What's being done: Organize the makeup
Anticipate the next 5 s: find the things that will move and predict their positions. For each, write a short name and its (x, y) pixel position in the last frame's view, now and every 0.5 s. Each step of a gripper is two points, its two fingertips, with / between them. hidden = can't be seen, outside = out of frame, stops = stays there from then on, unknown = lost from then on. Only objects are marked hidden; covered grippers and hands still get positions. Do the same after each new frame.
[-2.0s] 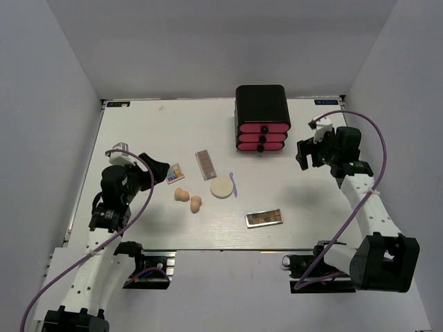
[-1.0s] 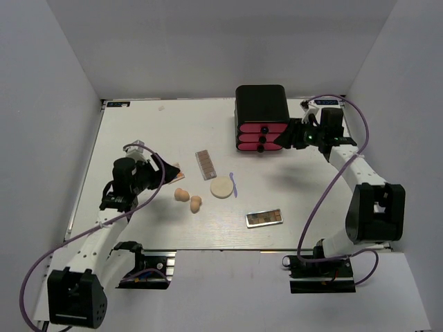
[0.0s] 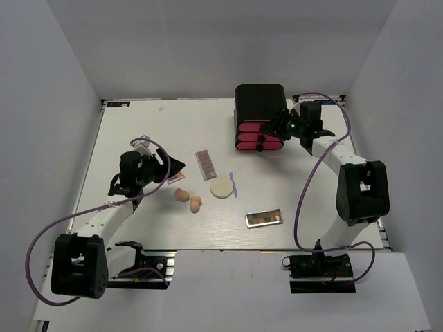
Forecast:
pink drawer with black knob: (262, 113) (263, 128) (264, 131) stops
slim nude eyeshadow palette: (206, 165) (206, 165) (206, 165) (206, 165) (207, 164) (207, 162) (212, 147) (240, 120) (252, 118) (260, 125) (265, 140)
robot's left gripper: (172, 169)/(183, 164) (186, 162)/(197, 157) (198, 155)/(211, 150) (197, 162)/(213, 158) (199, 162)/(214, 159) (199, 163)/(211, 162) (206, 137)/(219, 139) (240, 110)/(248, 121) (256, 110)/(261, 122) (262, 118)/(266, 130) (260, 116)/(266, 132)
robot's right gripper: (261, 129)/(265, 132) (264, 143)/(268, 145) (264, 148)/(269, 150) (261, 149)/(273, 156) (262, 154)/(275, 160) (264, 156)/(277, 161) (266, 166)/(280, 167) (268, 171)/(283, 169) (271, 173)/(287, 171) stops

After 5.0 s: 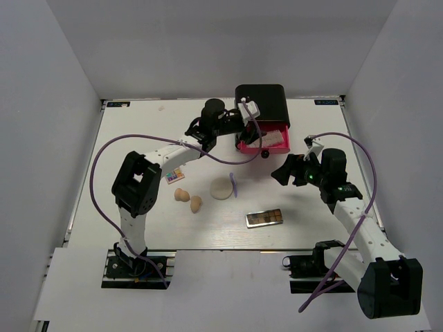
slim nude eyeshadow palette: (265, 140) (264, 145) (264, 145) (264, 146) (264, 146) (264, 147) (264, 147) (264, 147) (264, 148) (264, 152) (264, 152)
small colorful eyeshadow palette: (174, 174) (174, 174) (174, 174) (174, 174) (174, 172) (172, 172) (204, 143) (239, 111) (261, 125) (259, 138) (258, 140)
robot's left gripper: (260, 117)/(266, 133) (259, 108)/(266, 120) (203, 124)/(217, 125) (168, 176)/(186, 168) (164, 178)/(182, 170) (165, 179)/(180, 172) (184, 158)/(200, 155) (231, 109)/(244, 115) (252, 127)/(267, 130) (249, 139)/(266, 138) (249, 140)/(266, 139)
robot's right gripper: (272, 173)/(288, 171) (273, 172)/(289, 171) (266, 190)/(274, 174) (259, 199)/(262, 181) (260, 201)/(264, 182) (260, 202)/(264, 183) (261, 201)/(265, 182) (265, 195)/(274, 178) (270, 189)/(283, 173) (271, 185)/(286, 171) (271, 184)/(287, 170)

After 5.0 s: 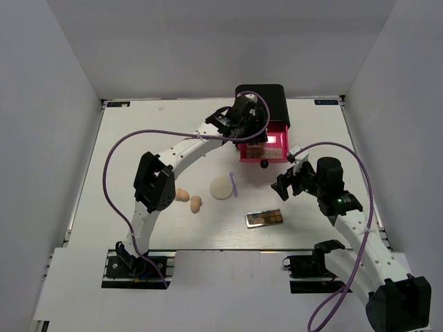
silver-edged brown eyeshadow palette: (264, 219) (264, 219) (264, 219) (264, 219) (264, 219) (264, 219) (264, 219) (263, 212) (258, 176) (260, 143) (263, 139)
robot's left gripper: (248, 140)/(265, 139) (248, 139)/(267, 138) (248, 137)/(269, 136) (218, 128)/(241, 126) (183, 169)/(204, 162) (178, 173)/(199, 164) (178, 175)/(199, 166) (180, 175)/(200, 166) (184, 174)/(203, 166) stops
robot's right gripper: (271, 184)/(287, 170) (270, 185)/(285, 171) (270, 187)/(283, 172) (269, 209)/(268, 187) (269, 223)/(263, 203) (266, 222)/(262, 202) (267, 228)/(262, 208) (265, 225)/(262, 213) (254, 186)/(253, 172) (258, 150)/(262, 137) (263, 140)/(266, 127)

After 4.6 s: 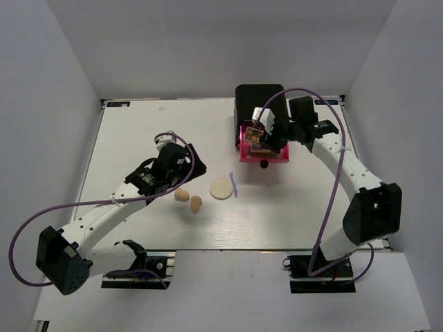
black drawer organizer: (261, 118) (261, 118) (261, 118) (261, 118) (261, 118) (260, 115) (258, 107) (258, 102) stops
pink drawer with black knob: (264, 142) (264, 142) (264, 142) (264, 142) (264, 142) (263, 138) (262, 129) (261, 124) stops
slim nude eyeshadow palette: (264, 152) (264, 152) (264, 152) (264, 152) (264, 152) (264, 148) (262, 140) (262, 135) stops
small colorful eyeshadow palette: (260, 144) (260, 145) (260, 145) (260, 146) (260, 146) (260, 142) (259, 133) (259, 128) stops
silver-edged brown eyeshadow palette: (262, 138) (263, 139) (264, 139) (264, 140) (264, 140) (264, 135) (263, 127) (262, 122) stops
robot's right gripper: (261, 145)/(265, 132) (264, 141)/(266, 128) (263, 142)/(265, 130) (264, 160)/(264, 160) (271, 174)/(271, 174) (270, 159)/(270, 159) (266, 145)/(266, 145) (262, 143)/(262, 143) (263, 157)/(263, 157) (266, 166)/(266, 166) (268, 144)/(268, 144)

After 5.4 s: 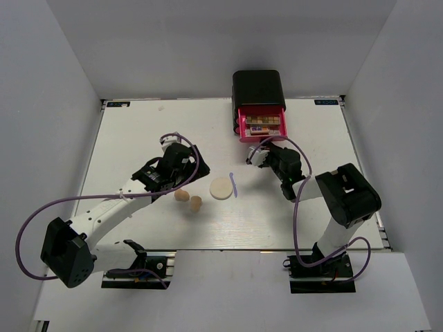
pink drawer with black knob: (262, 122) (260, 112) (259, 98) (258, 97) (256, 95) stops
slim nude eyeshadow palette: (262, 132) (261, 120) hidden hidden hidden hidden hidden hidden hidden hidden hidden
small colorful eyeshadow palette: (260, 126) (258, 114) hidden hidden hidden hidden hidden hidden hidden hidden hidden
robot's left gripper: (188, 177)/(207, 168) (188, 176)/(208, 168) (188, 177)/(207, 168) (188, 176)/(207, 168) (188, 176)/(207, 168) (198, 170)/(217, 163) (235, 151)/(238, 150) (254, 134)/(261, 130) (254, 125)/(261, 121) (252, 125)/(258, 122) (250, 123)/(256, 119)
robot's right gripper: (269, 142)/(269, 142) (267, 125)/(267, 125) (263, 110)/(263, 110) (263, 109)/(263, 109) (260, 120)/(260, 120) (262, 131)/(266, 126) (271, 134)/(271, 134) (279, 137)/(280, 137) (283, 138)/(284, 138) (287, 137)/(288, 137) (287, 137)/(288, 137)

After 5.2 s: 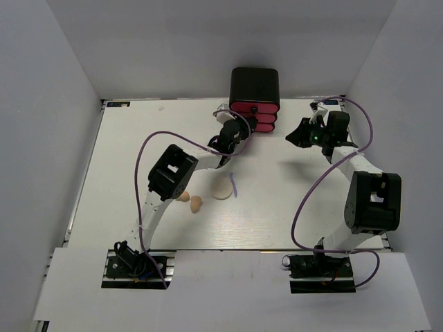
pink drawer with black knob: (253, 104) (253, 109) (254, 118) (254, 125) stops
round cream powder puff: (221, 187) (221, 187) (221, 187) (221, 187) (221, 187) (221, 187) (221, 187) (222, 185) (235, 160) (256, 126) (262, 118)
robot's left gripper: (251, 122)/(255, 119) (252, 126)/(255, 124) (255, 139)/(258, 137) (252, 146)/(260, 141) (246, 148)/(255, 143) (220, 161)/(228, 158) (205, 185)/(217, 184) (214, 187)/(216, 187) (225, 152)/(225, 152) (250, 129)/(250, 129) (257, 119)/(257, 119)
robot's right gripper: (287, 137)/(288, 137) (287, 137)/(288, 137) (287, 137)/(288, 137) (285, 137)/(290, 136) (282, 146)/(287, 142) (260, 182)/(260, 176) (247, 182)/(248, 176) (250, 183)/(252, 177) (267, 174)/(270, 171) (285, 163)/(288, 161) (287, 163)/(291, 161)

